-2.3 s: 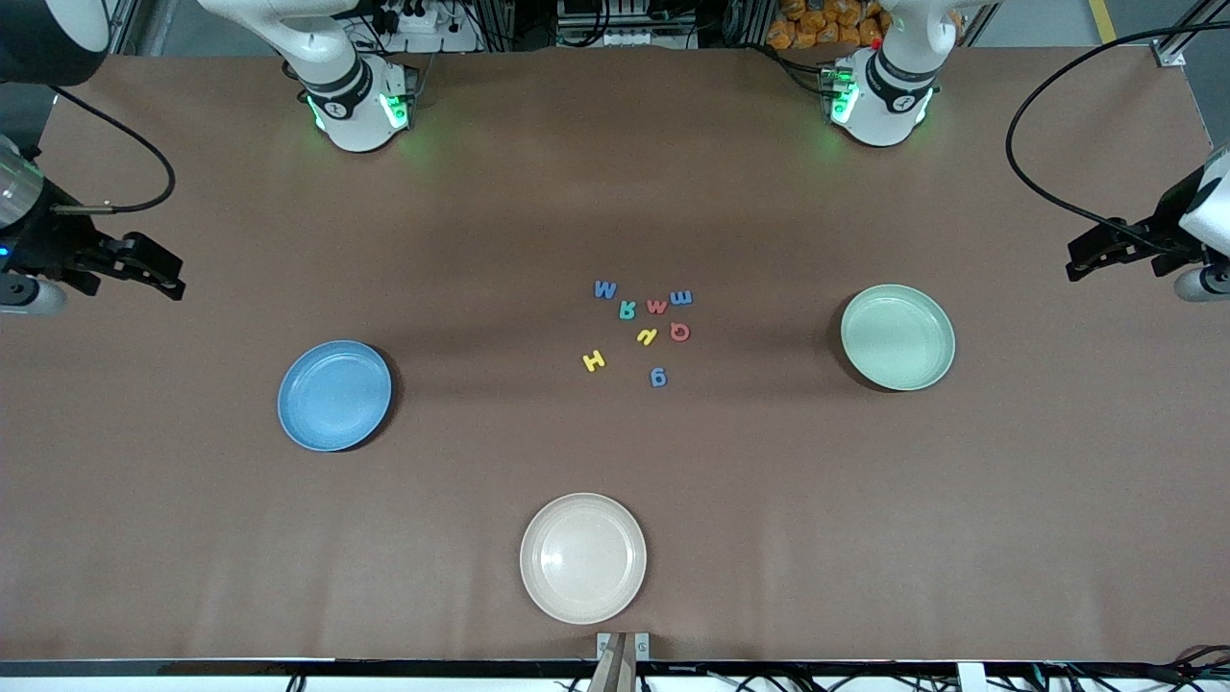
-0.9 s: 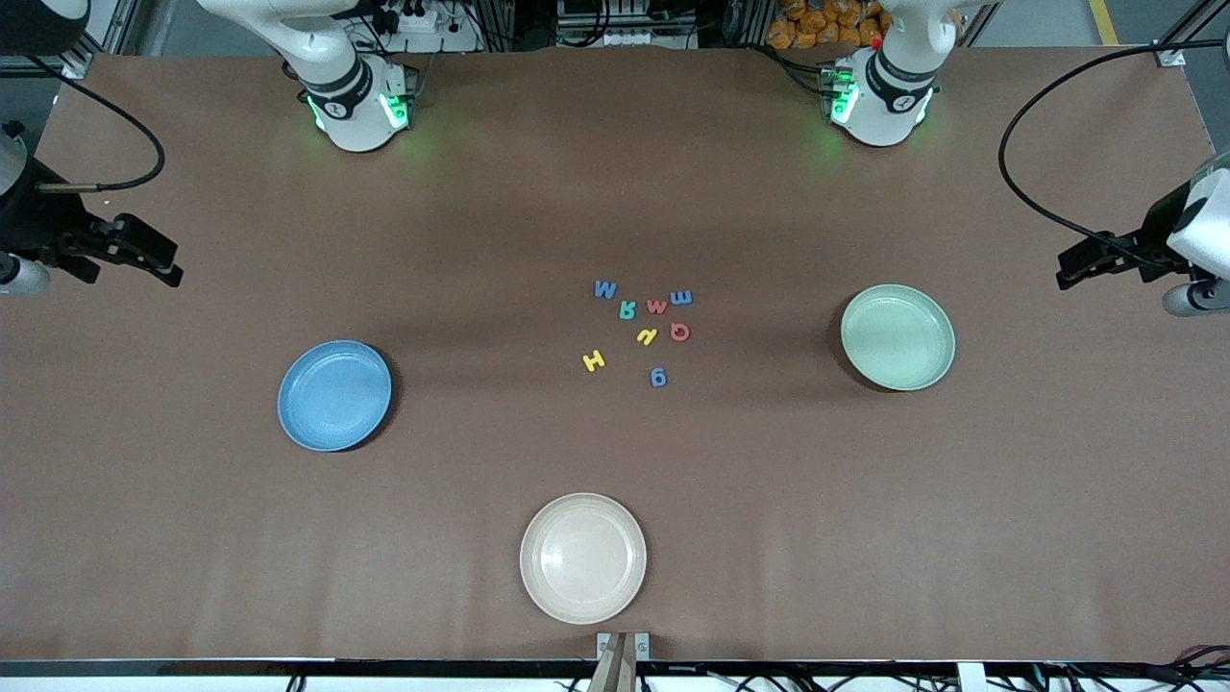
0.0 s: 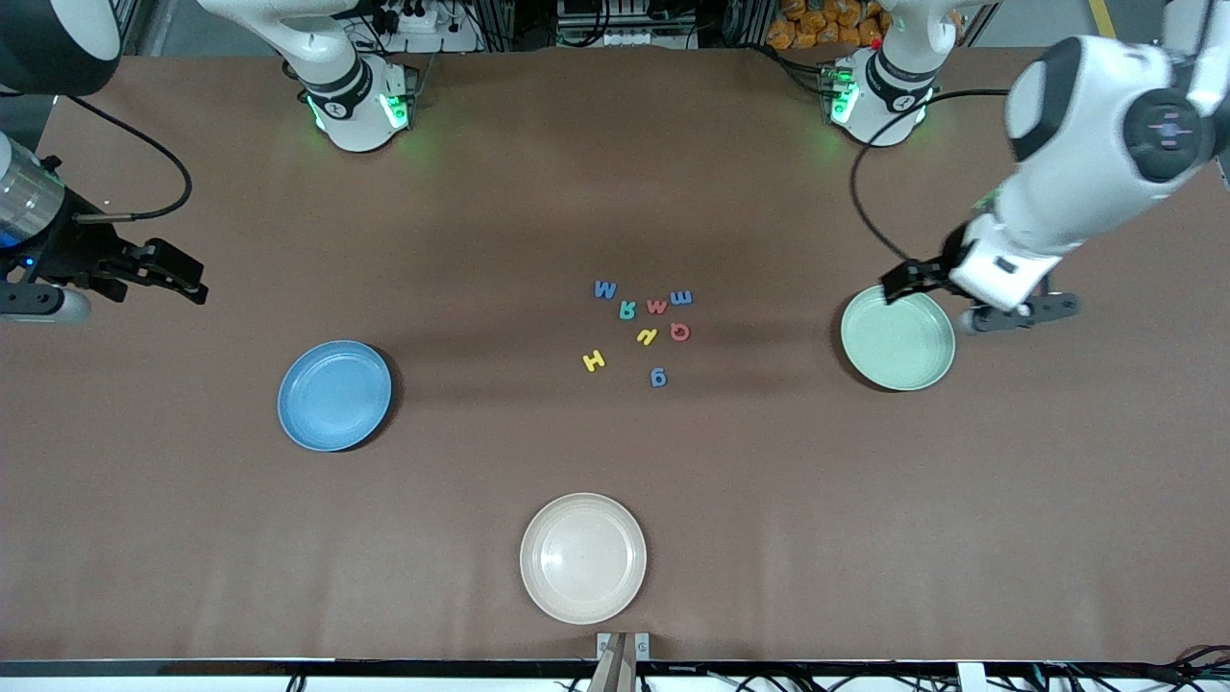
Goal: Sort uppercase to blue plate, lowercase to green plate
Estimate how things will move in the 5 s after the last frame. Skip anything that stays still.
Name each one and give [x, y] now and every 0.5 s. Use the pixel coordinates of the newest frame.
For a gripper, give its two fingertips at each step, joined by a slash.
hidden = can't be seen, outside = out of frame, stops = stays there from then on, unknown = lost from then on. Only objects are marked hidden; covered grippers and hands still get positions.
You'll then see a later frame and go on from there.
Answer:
robot's left gripper: [892, 300]/[952, 289] [783, 299]/[837, 290] [717, 289]/[768, 282] [686, 303]/[735, 295] [662, 312]/[709, 303] [659, 311]/[705, 302] [664, 304]/[710, 295] stops
robot's right gripper: [128, 295]/[202, 298] [132, 302]/[207, 303] [140, 312]/[213, 313] [147, 321]/[219, 322] [149, 324]/[221, 325] [151, 325]/[223, 326] [152, 326]/[224, 327] [155, 326]/[227, 326] [192, 331]/[261, 331] stops

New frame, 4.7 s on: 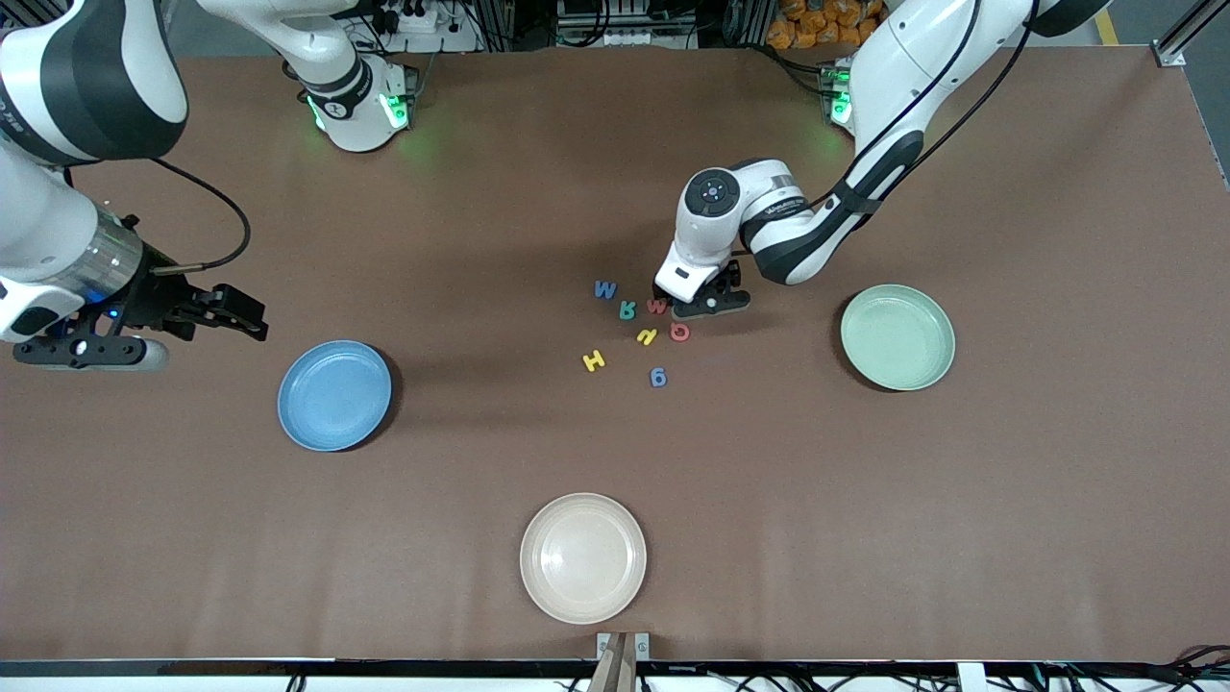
robot's left gripper: [670, 300]/[716, 292] [667, 298]/[712, 290] [669, 298]/[709, 291] [667, 298]/[703, 292] [669, 299]/[698, 295] [671, 300]/[693, 296] [673, 301]/[693, 298] [694, 306]/[714, 303] [751, 314]/[773, 313] [839, 313]/[862, 314] [886, 318]/[909, 322]
robot's right gripper: [196, 334]/[263, 334] [199, 339]/[265, 339] [198, 339]/[265, 339] [198, 339]/[265, 339] [201, 340]/[264, 340] [204, 340]/[263, 341] [212, 340]/[269, 340] [239, 335]/[295, 335] [241, 333]/[301, 334] [184, 329]/[248, 334] [161, 328]/[230, 332]

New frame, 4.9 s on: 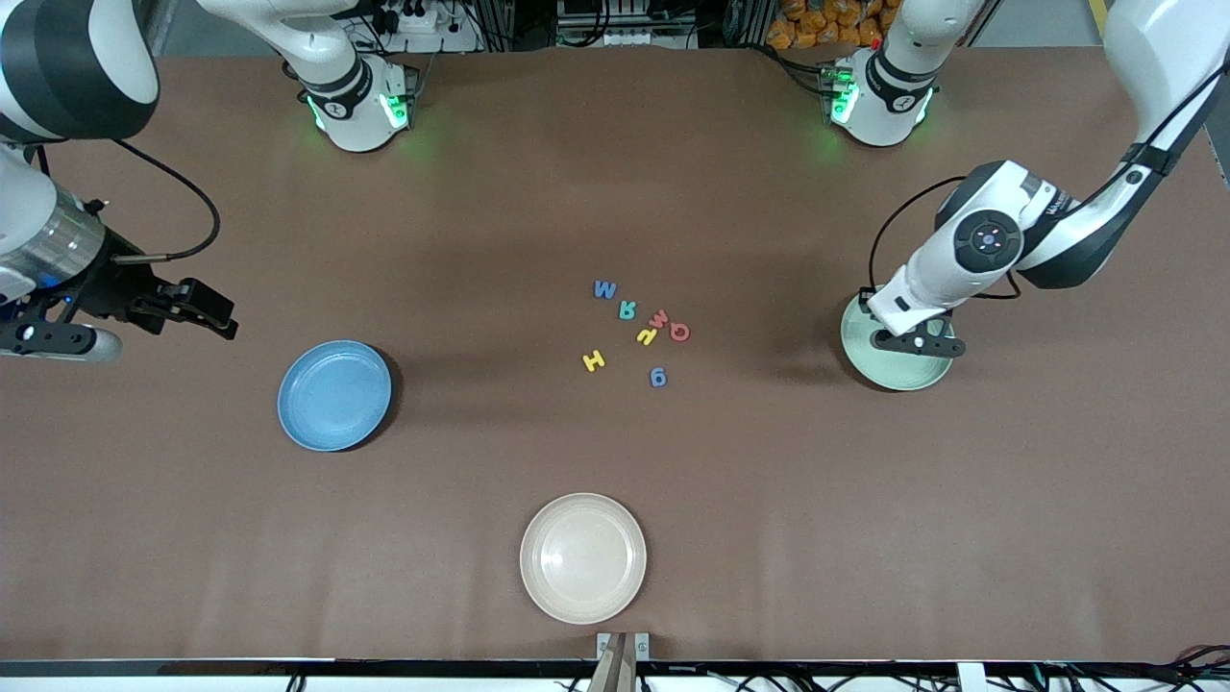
robot's left gripper: [877, 315]/[900, 318] [911, 329]/[933, 333] [873, 331]/[894, 336] [886, 337]/[907, 340] [887, 338]/[934, 344] [935, 324]/[996, 323] [996, 305]/[1067, 297] [1023, 294]/[1098, 283] [1018, 289]/[1094, 279] [1008, 286]/[1085, 277] [985, 293]/[1063, 286]
robot's right gripper: [164, 328]/[232, 333] [157, 328]/[227, 331] [158, 328]/[228, 330] [158, 328]/[228, 330] [154, 328]/[225, 330] [150, 326]/[223, 328] [156, 326]/[229, 327] [192, 325]/[264, 322] [267, 329]/[336, 324] stops

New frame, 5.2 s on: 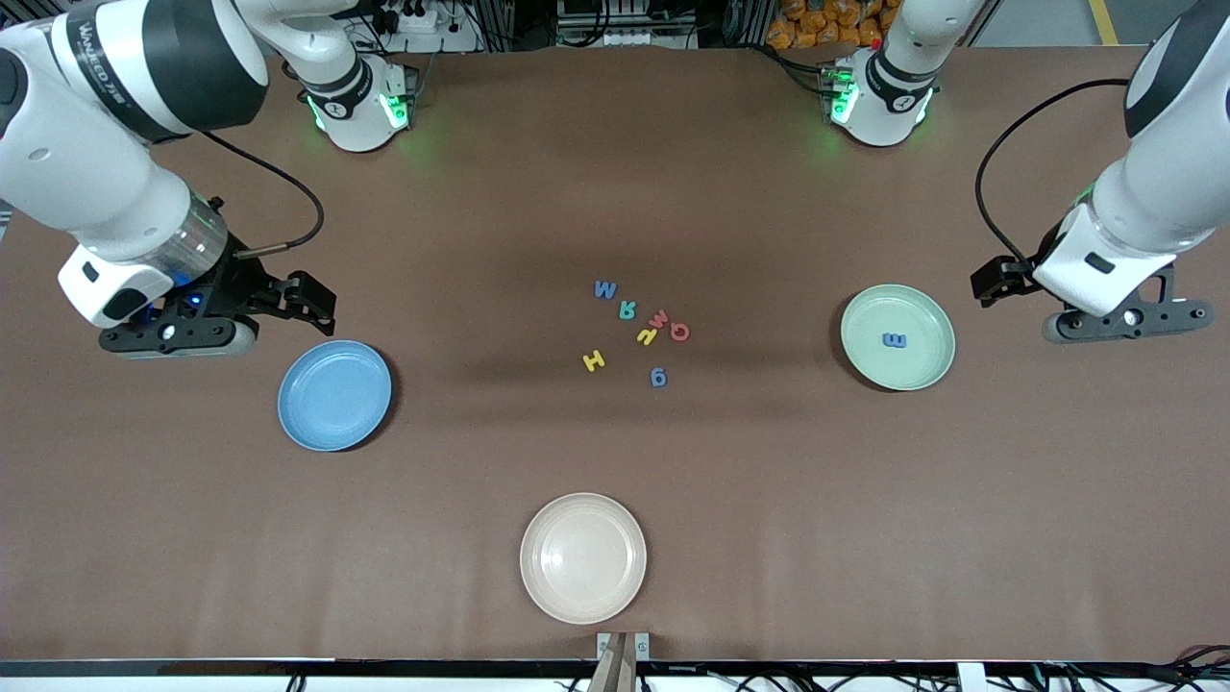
robot's left gripper: [986, 300]/[1065, 292] [967, 299]/[1044, 286] [963, 284]/[1042, 271] [945, 279]/[1024, 267] [940, 276]/[1018, 264] [931, 271]/[1009, 260] [921, 270]/[999, 261] [916, 269]/[994, 260] [898, 274]/[975, 268] [894, 281]/[970, 275] [878, 282]/[952, 278]
robot's right gripper: [260, 333]/[330, 329] [253, 334]/[324, 330] [257, 334]/[329, 329] [356, 326]/[425, 319] [435, 325]/[499, 320] [510, 311]/[571, 309] [562, 290]/[614, 292] [577, 288]/[624, 290] [584, 281]/[624, 281] [586, 286]/[622, 285] [596, 287]/[616, 287]

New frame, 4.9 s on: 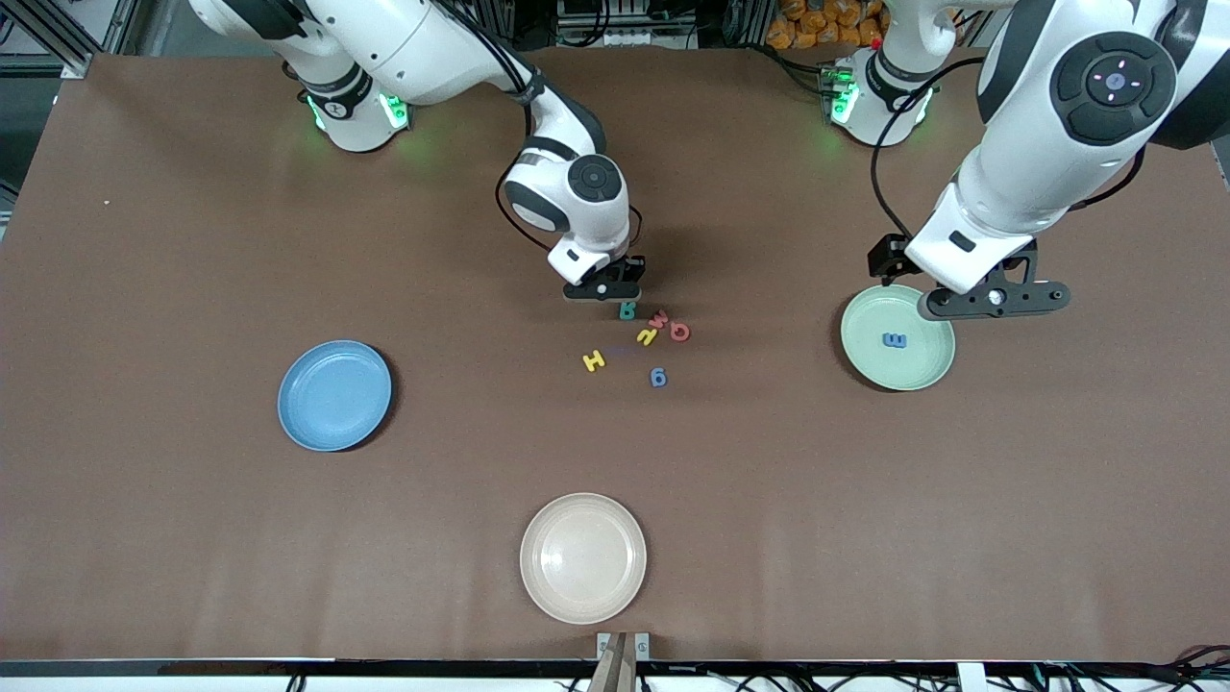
robot's left gripper: [885, 280]/[960, 276] [847, 312]/[917, 311] [793, 340]/[854, 339] [723, 354]/[779, 347] [675, 358]/[726, 348] [652, 369]/[702, 359] [636, 381]/[685, 372] [632, 384]/[680, 375] [633, 379]/[673, 372] [639, 380]/[668, 375] [648, 379]/[662, 376]
robot's right gripper: [594, 287]/[618, 287] [595, 289]/[615, 289] [556, 312]/[578, 313] [420, 360]/[445, 361] [306, 382]/[330, 385] [319, 391]/[342, 395] [279, 393]/[331, 403] [222, 381]/[279, 393] [175, 369]/[238, 377] [151, 347]/[211, 354] [118, 330]/[181, 338]

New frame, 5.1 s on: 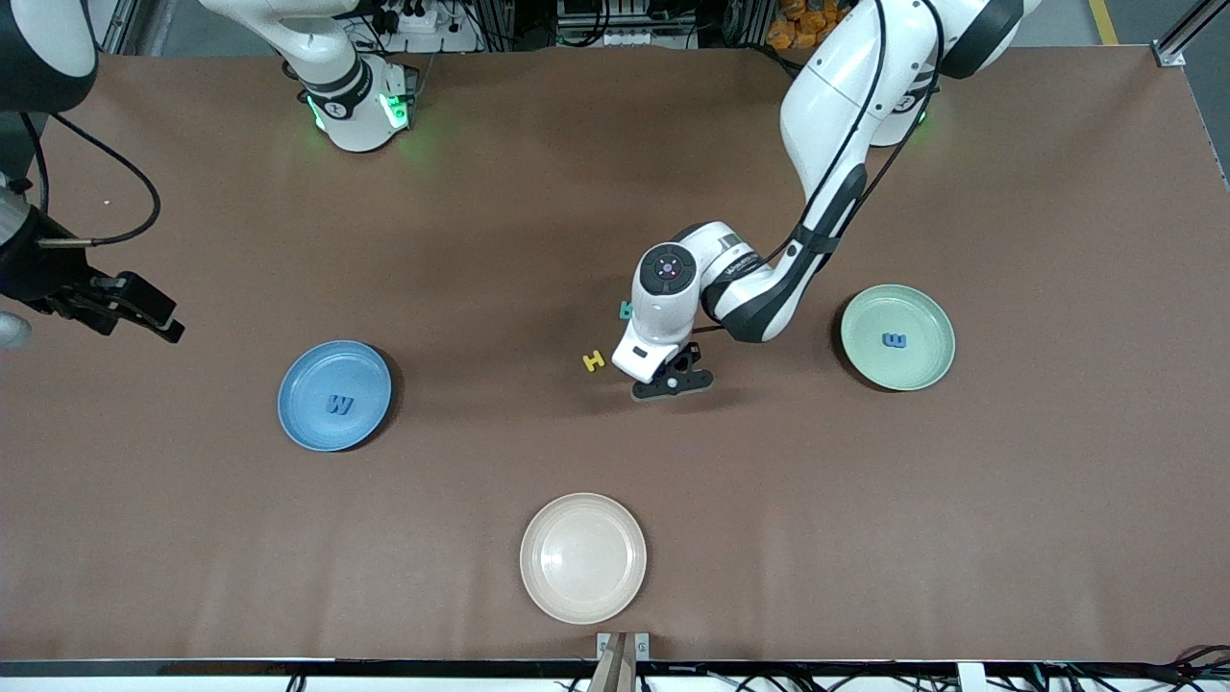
robot's left gripper: [649, 378]/[663, 376] [668, 378]/[682, 376] [748, 395]/[764, 395] [816, 369]/[831, 369] [840, 338]/[855, 339] [890, 332]/[905, 334] [887, 326]/[902, 328] [875, 330]/[920, 335] [882, 345]/[938, 347] [905, 347]/[967, 345] [921, 351]/[984, 347]
robot's right gripper: [116, 329]/[179, 337] [141, 330]/[206, 333] [227, 337]/[295, 331] [408, 364]/[468, 348] [501, 357]/[553, 340] [543, 358]/[593, 345] [565, 359]/[610, 350] [568, 359]/[607, 352] [582, 364]/[600, 360] [566, 376]/[583, 374] [414, 387]/[434, 385]

